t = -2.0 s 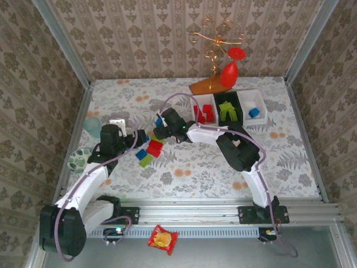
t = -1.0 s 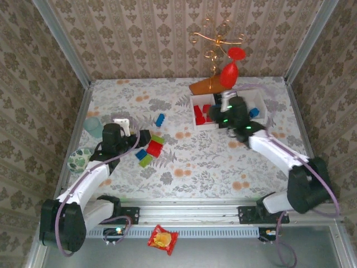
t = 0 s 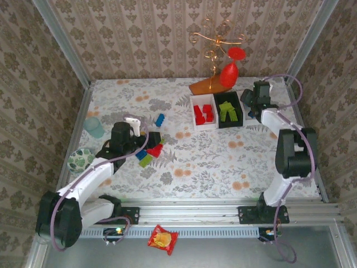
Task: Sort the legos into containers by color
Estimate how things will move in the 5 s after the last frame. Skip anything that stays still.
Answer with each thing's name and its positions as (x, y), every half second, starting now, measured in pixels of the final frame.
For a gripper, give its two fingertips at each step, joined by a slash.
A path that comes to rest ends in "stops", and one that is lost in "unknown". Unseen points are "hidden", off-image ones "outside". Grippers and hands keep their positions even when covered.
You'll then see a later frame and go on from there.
white bin for red bricks: (204, 112) (204, 112) (204, 112) (200, 112) (195, 111) (190, 111) (184, 111) stops
black bin for green bricks: (228, 109) (228, 109) (228, 109) (225, 109) (220, 109) (214, 110) (209, 111) stops
white bin for blue bricks: (252, 107) (252, 107) (252, 107) (249, 107) (244, 107) (238, 108) (233, 109) stops
blue lego brick: hidden (251, 102) (251, 102) (248, 102) (244, 103) (239, 104) (235, 105) hidden (235, 105) stops
blue lego brick: (160, 120) (160, 120) hidden (160, 120) (175, 115) (193, 108) (211, 102) hidden (228, 108) stops
robot's left gripper: (145, 133)/(159, 134) (150, 123)/(164, 124) (155, 120)/(167, 122) (157, 119)/(169, 121) (159, 118)/(165, 120) (160, 115)/(164, 116) (211, 104)/(214, 106) (232, 101)/(235, 103) (224, 100)/(233, 107) (165, 112)/(176, 115) (135, 133)/(149, 133)
robot's right gripper: (247, 95)/(259, 100) (205, 118)/(220, 117) (250, 99)/(266, 108) (253, 98)/(265, 108) (236, 106)/(247, 115) (240, 112)/(254, 120) (244, 126)/(260, 133) (250, 125)/(266, 132) (249, 125)/(265, 133) (214, 136)/(231, 134) (186, 141)/(203, 133)

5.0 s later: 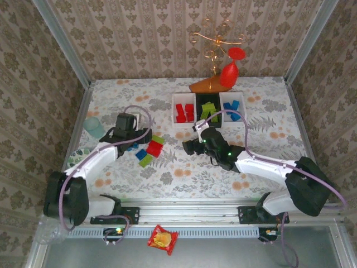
robot's left gripper: (135, 133)/(149, 133) (141, 137)/(153, 137) (143, 129)/(154, 129) (139, 128)/(151, 127) (140, 131)/(152, 130) (145, 123)/(153, 123) (172, 109)/(178, 111) (217, 101)/(222, 103) (229, 102)/(237, 107) (198, 103)/(208, 108) (150, 136)/(164, 140)
robot's right gripper: (186, 141)/(203, 133) (189, 139)/(206, 131) (191, 137)/(208, 130) (192, 137)/(209, 130) (192, 138)/(209, 132) (192, 138)/(209, 131) (219, 126)/(238, 126) (240, 125)/(261, 130) (242, 129)/(263, 134) (219, 138)/(240, 137) (210, 138)/(231, 135)

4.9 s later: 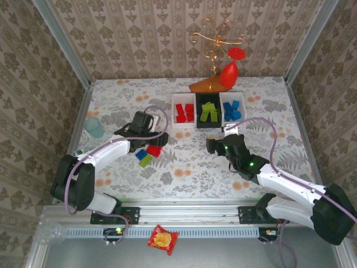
red lego brick: (156, 145) hidden hidden hidden hidden hidden hidden (182, 117) (182, 117) hidden (182, 117)
robot's left gripper: (150, 134)/(165, 137) (151, 140)/(165, 144) (152, 142)/(165, 147) (152, 142)/(163, 146) (167, 116)/(178, 120) (178, 105)/(190, 110) (151, 123)/(167, 128) (151, 134)/(167, 139) (155, 133)/(165, 136) (177, 113)/(188, 117) (200, 105)/(210, 110)
robot's right gripper: (211, 138)/(231, 136) (210, 136)/(231, 133) (212, 136)/(232, 133) (212, 136)/(233, 133) (212, 136)/(232, 134) (213, 135)/(234, 132) (206, 141)/(226, 137) (204, 139)/(224, 134) (207, 139)/(227, 135) (213, 139)/(233, 137) (215, 137)/(236, 136)

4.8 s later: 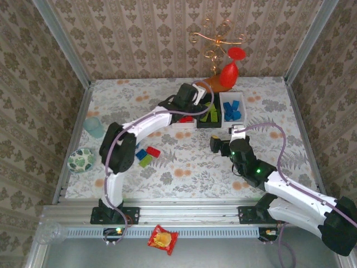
green lego brick: (146, 161) (146, 161) (146, 161) hidden hidden hidden hidden hidden (200, 109) hidden hidden
robot's left gripper: (195, 104)/(205, 109) (202, 104)/(214, 111) (164, 120)/(180, 128) (139, 154)/(156, 157) (138, 162)/(153, 165) (142, 163)/(156, 165) (147, 161)/(156, 163) (150, 159)/(156, 160) (180, 125)/(185, 126) (206, 105)/(213, 107) (184, 107)/(196, 111)
robot's right gripper: (215, 136)/(236, 135) (216, 137)/(237, 136) (208, 142)/(228, 138) (192, 149)/(207, 138) (194, 150)/(210, 140) (195, 149)/(211, 139) (195, 150)/(211, 140) (190, 157)/(203, 145) (216, 138)/(235, 135) (221, 138)/(241, 137) (217, 139)/(236, 136)

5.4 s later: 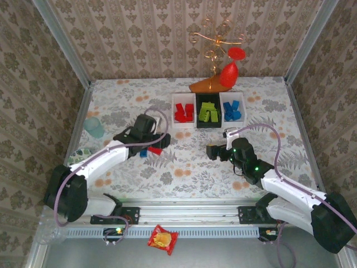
red lego brick: (155, 150) hidden hidden hidden hidden hidden (180, 111) (180, 111) (180, 111) (180, 111) hidden
robot's left gripper: (153, 136)/(167, 138) (150, 153)/(163, 154) (150, 150)/(164, 151) (158, 146)/(168, 148) (163, 140)/(168, 141) (178, 103)/(184, 104) (173, 100)/(185, 102) (141, 137)/(155, 139) (131, 152)/(145, 152) (139, 147)/(146, 147) (160, 137)/(165, 139)

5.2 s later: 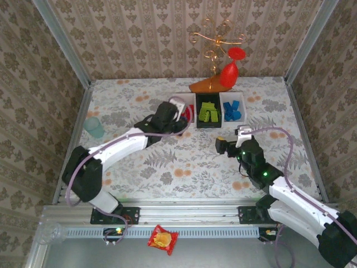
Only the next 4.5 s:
blue lego brick: hidden (136, 140) (136, 140) (136, 140) (136, 140) (136, 140) (138, 141) (140, 142) (149, 141) hidden
robot's left gripper: (179, 121)/(185, 122) (221, 102)/(225, 105) (228, 100)/(237, 105) (188, 106)/(199, 111) (134, 127)/(147, 127) (133, 134)/(145, 134) (134, 137)/(142, 136) (139, 137)/(146, 138) (145, 138)/(151, 139) (200, 106)/(205, 109)
robot's right gripper: (219, 137)/(239, 135) (227, 137)/(247, 137) (228, 137)/(249, 137) (215, 144)/(234, 140) (212, 146)/(230, 141) (208, 148)/(225, 141) (196, 155)/(211, 144) (196, 155)/(211, 144) (198, 153)/(213, 142) (221, 138)/(241, 135)

